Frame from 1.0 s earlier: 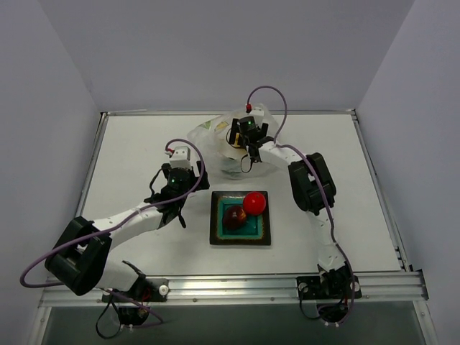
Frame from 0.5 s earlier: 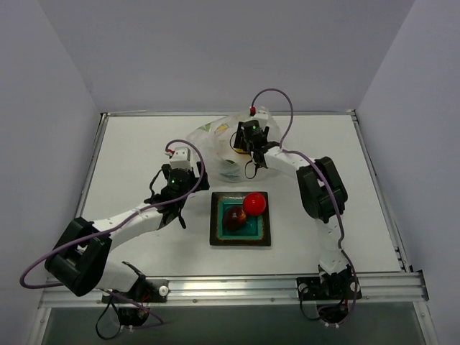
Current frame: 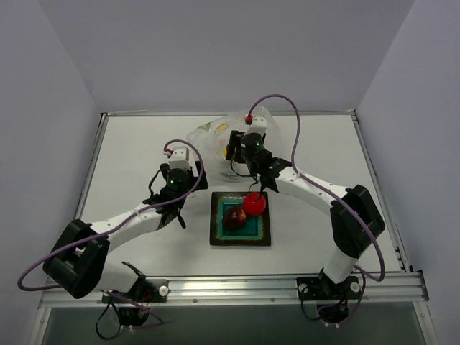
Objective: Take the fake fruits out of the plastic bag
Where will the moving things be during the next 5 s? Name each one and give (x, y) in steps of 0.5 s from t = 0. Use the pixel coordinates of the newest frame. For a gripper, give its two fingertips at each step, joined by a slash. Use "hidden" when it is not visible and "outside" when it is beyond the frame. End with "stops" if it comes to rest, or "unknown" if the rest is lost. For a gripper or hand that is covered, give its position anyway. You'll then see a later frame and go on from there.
yellow fake pear: (235, 152) (224, 191) (228, 201) stops
green fake lime: (230, 170) hidden (230, 170) (230, 170) (230, 170) (230, 170) (233, 166) (237, 157) (239, 158) (253, 211) (258, 224)
robot's right gripper: (228, 148)/(242, 148) (216, 186)/(228, 180) (210, 202)/(225, 190) (226, 169)/(232, 166) (227, 149)/(235, 148) (222, 164)/(236, 159) (222, 172)/(237, 166) (225, 158)/(239, 153) (227, 155)/(242, 151) (242, 208)/(258, 202) (253, 223)/(269, 223)

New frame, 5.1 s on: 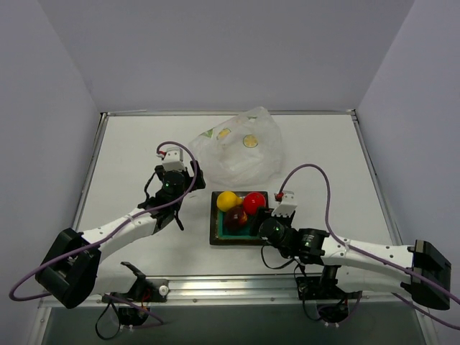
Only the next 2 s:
robot's left gripper: (181, 174)/(202, 171) (181, 173)/(202, 171) (182, 172)/(203, 170) (181, 164)/(204, 160) (147, 156)/(172, 152)
robot's right gripper: (253, 222)/(269, 223) (248, 223)/(269, 227) (259, 216)/(263, 216) (288, 169)/(289, 169) (265, 158)/(297, 158)

